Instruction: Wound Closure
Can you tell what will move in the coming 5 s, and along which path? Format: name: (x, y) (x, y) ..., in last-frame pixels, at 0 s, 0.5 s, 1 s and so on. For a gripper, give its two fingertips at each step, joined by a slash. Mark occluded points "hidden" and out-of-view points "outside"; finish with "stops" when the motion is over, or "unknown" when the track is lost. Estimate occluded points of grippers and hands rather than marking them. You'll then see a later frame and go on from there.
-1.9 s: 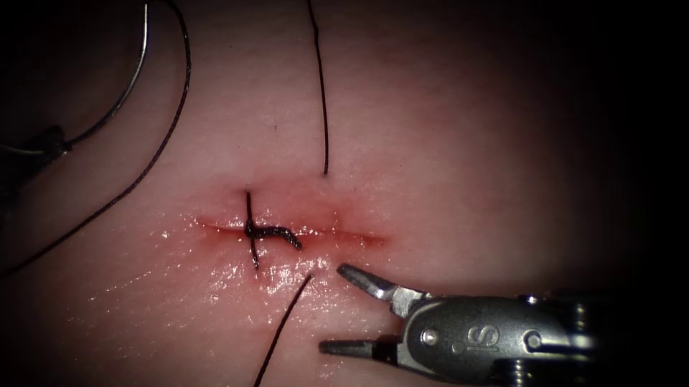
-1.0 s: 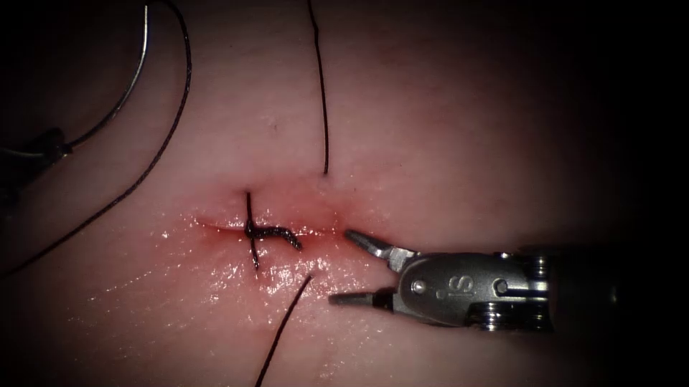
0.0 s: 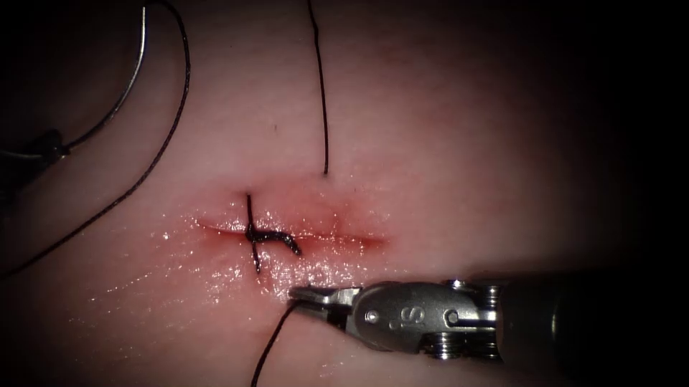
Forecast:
black suture thread: (297, 302) (304, 308) (306, 314) (302, 313) (302, 306) (301, 303) (301, 303) (301, 303) (297, 302) (300, 305) (303, 307)
right gripper: (291, 291)/(290, 302) (287, 345)/(286, 354) outside outside outside (397, 314)/(385, 386) (366, 270)/(355, 338) (322, 252)/(312, 318) (293, 276)/(289, 309) (287, 305)/(285, 315) outside

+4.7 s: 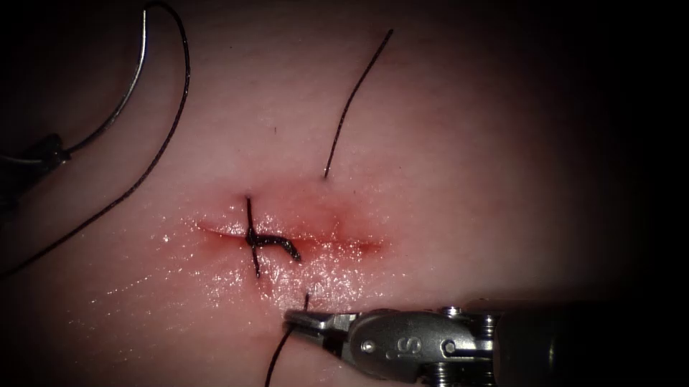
right gripper: (286, 315)/(284, 325) outside outside outside (434, 283)/(420, 355) (419, 236)/(400, 294) (401, 177)/(375, 218) (379, 137)/(349, 167) (351, 128)/(326, 151) (320, 133)/(316, 140) (322, 125)/(320, 130)

